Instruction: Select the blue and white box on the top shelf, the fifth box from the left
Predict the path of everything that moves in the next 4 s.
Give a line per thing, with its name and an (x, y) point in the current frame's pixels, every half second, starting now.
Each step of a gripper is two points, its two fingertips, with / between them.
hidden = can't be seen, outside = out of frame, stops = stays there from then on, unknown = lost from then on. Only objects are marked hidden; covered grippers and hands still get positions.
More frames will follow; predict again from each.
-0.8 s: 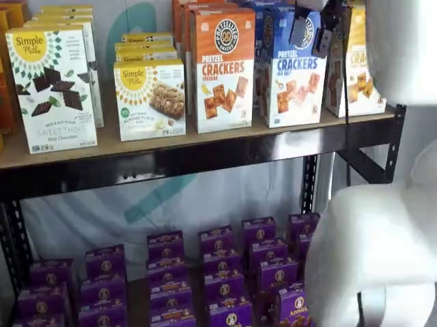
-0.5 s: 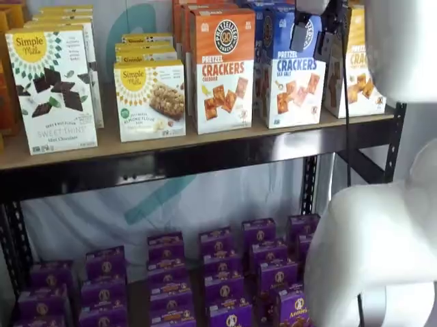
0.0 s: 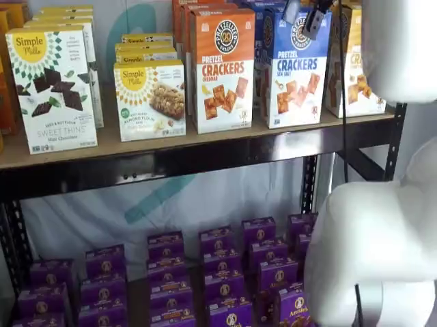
robot gripper: (287, 22)/(309, 37) (284, 7)/(300, 19) (288, 3)/(296, 16) (293, 13)/(298, 27) (298, 17)/(304, 30) (302, 21)/(308, 34) (301, 29)/(307, 43) stops

